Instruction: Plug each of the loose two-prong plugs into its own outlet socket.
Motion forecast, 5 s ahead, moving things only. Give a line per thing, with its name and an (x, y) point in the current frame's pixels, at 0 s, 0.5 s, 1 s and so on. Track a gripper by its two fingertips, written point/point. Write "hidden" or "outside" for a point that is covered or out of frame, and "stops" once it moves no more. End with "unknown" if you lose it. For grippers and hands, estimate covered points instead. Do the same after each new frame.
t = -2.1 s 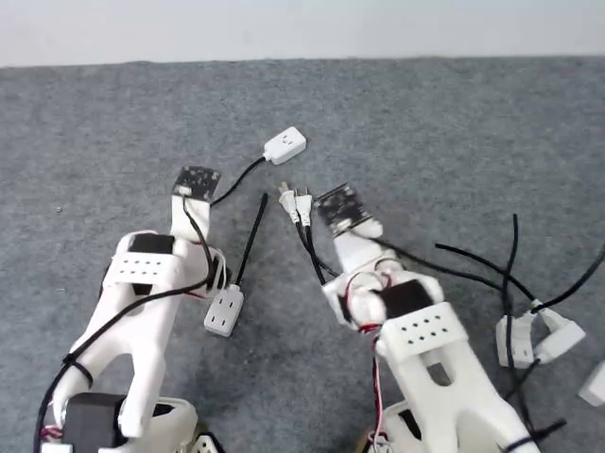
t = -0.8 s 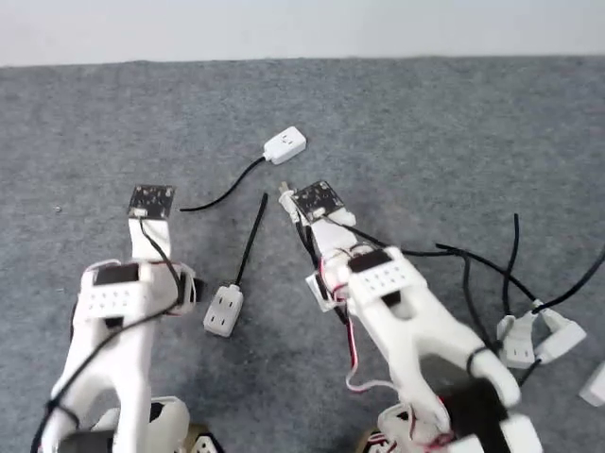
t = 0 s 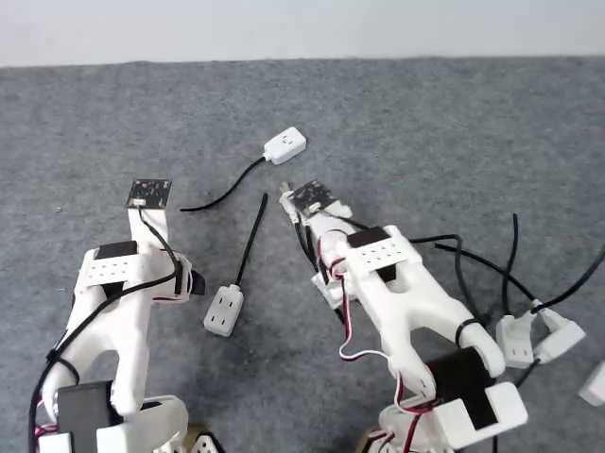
white two-prong plug with black cord: (306, 240) (308, 241) (328, 261) (342, 321) hidden hidden hidden hidden (342, 364) hidden (395, 334)
right gripper: (330, 278)/(348, 268) (332, 277)/(340, 271) (363, 291)/(372, 285) (366, 264)/(376, 259) (352, 298)/(366, 286) (330, 356)/(349, 335) (324, 349)/(344, 329) (318, 342)/(340, 323) (317, 331)/(330, 319) (337, 342)/(339, 327) (347, 350)/(342, 332)

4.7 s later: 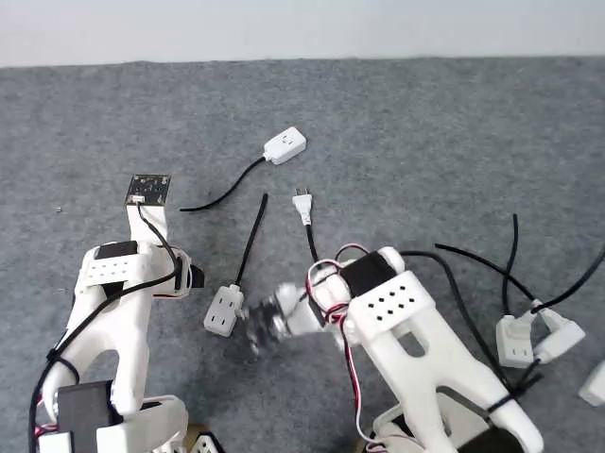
white two-prong plug with black cord: hidden (395, 334) hidden hidden hidden (378, 338) (378, 333) (378, 331) (376, 333) stops
right gripper: (347, 348)/(344, 332) (348, 351)/(340, 331) (324, 344)/(339, 321) (345, 335)/(366, 320) (365, 325)/(392, 319) (384, 328)/(415, 328) (391, 332)/(410, 331) (390, 329)/(406, 329) (380, 321)/(410, 319) (390, 321)/(421, 321) (426, 336)/(453, 342)

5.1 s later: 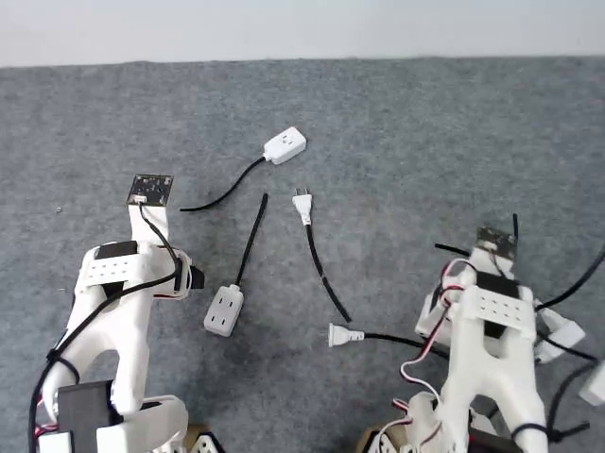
white two-prong plug with black cord: (378, 337) (378, 338) (378, 338) (378, 323) (381, 311) (381, 290) (375, 260) (370, 247) (374, 245) stops
right gripper: (433, 339)/(459, 346) (440, 344)/(466, 353) (443, 351)/(467, 355) (436, 357)/(453, 347) (437, 350)/(451, 335) (440, 322)/(451, 303) (436, 273)/(445, 253) (427, 243)/(443, 228) (377, 236)/(404, 230) (341, 240)/(373, 240) (335, 244)/(366, 249)

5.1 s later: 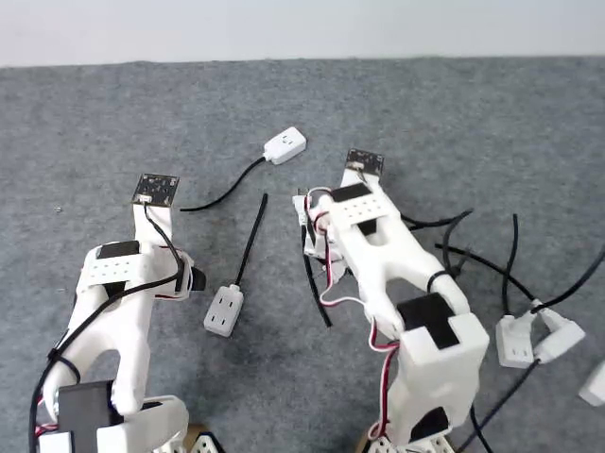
white two-prong plug with black cord: (376, 245) (363, 246) (368, 266) (364, 266) (363, 261) (366, 255) stops
white double outlet socket with black cord: (236, 279) (236, 279) (236, 279) (236, 279) (236, 279) (236, 279) (236, 279) (236, 272) (259, 265) (288, 261) (288, 261)
left gripper: (156, 287)/(198, 285) (156, 287)/(198, 285) (156, 287)/(198, 285) (156, 287)/(198, 285) (158, 283)/(200, 282) (169, 289)/(213, 294) (191, 315)/(235, 332) (199, 304)/(234, 316) (233, 297)/(263, 301) (273, 297)/(305, 298) (271, 298)/(304, 300)
right gripper: (334, 245)/(365, 251) (344, 267)/(361, 266) (356, 283)/(372, 277) (353, 283)/(368, 277) (353, 279)/(369, 274) (356, 273)/(372, 270) stops

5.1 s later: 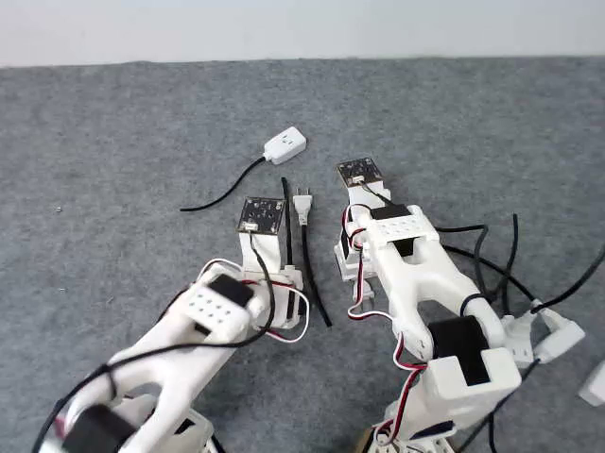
white two-prong plug with black cord: (366, 255) (370, 238) (316, 225) (280, 223) (307, 251) (304, 244) (302, 240) (302, 239) (301, 239) stops
white double outlet socket with black cord: (288, 261) (288, 261) (288, 261) (288, 261) (288, 261) (288, 261) (288, 262) (288, 262) (291, 269) (294, 275) (297, 280)
left gripper: (268, 299)/(302, 301) (215, 295)/(247, 296) (225, 285)/(247, 295) (235, 284)/(249, 299) (231, 306)/(249, 319) (192, 296)/(217, 302) (177, 292)/(204, 295) stops
right gripper: (356, 273)/(372, 270) (357, 260)/(372, 258) (324, 267)/(337, 261) (296, 276)/(308, 266) (293, 282)/(306, 273) (288, 279)/(302, 272) (286, 277)/(300, 270) (285, 277)/(299, 270) (286, 281)/(300, 274) (287, 285)/(302, 279) (289, 293)/(304, 285)

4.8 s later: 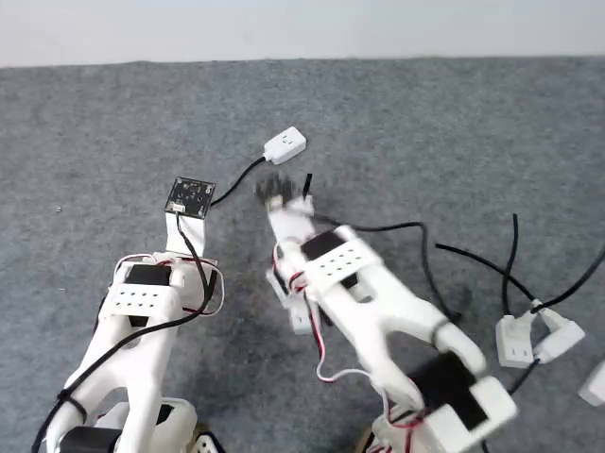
white two-prong plug with black cord: (299, 241) (295, 244) (329, 227) (409, 212) (539, 247) hidden hidden (539, 306) stops
white two-prong plug with black cord: (307, 252) (307, 252) (311, 252) (317, 253) stops
white double outlet socket with black cord: (296, 278) (298, 282) (325, 273) (384, 266) (485, 303) (484, 313) stops
white three-hole outlet socket with black cord: (258, 163) (258, 163) (258, 163) (258, 163) (258, 163) (258, 163) (258, 163) (258, 163) (259, 163) (262, 167) (262, 195)
left gripper: (177, 292)/(204, 295) (177, 292)/(204, 295) (177, 290)/(204, 293) (177, 286)/(204, 290) (177, 283)/(205, 287) (178, 276)/(210, 280) (183, 239)/(218, 246) (195, 204)/(230, 215) (229, 179)/(256, 196) (247, 175)/(263, 187) (255, 189)/(266, 196)
right gripper: (288, 288)/(302, 281) (290, 300)/(305, 291) (321, 291)/(338, 283) (386, 280)/(403, 278) (475, 315)/(495, 320) (458, 313)/(489, 319) (418, 309)/(448, 308) (386, 306)/(416, 300) stops

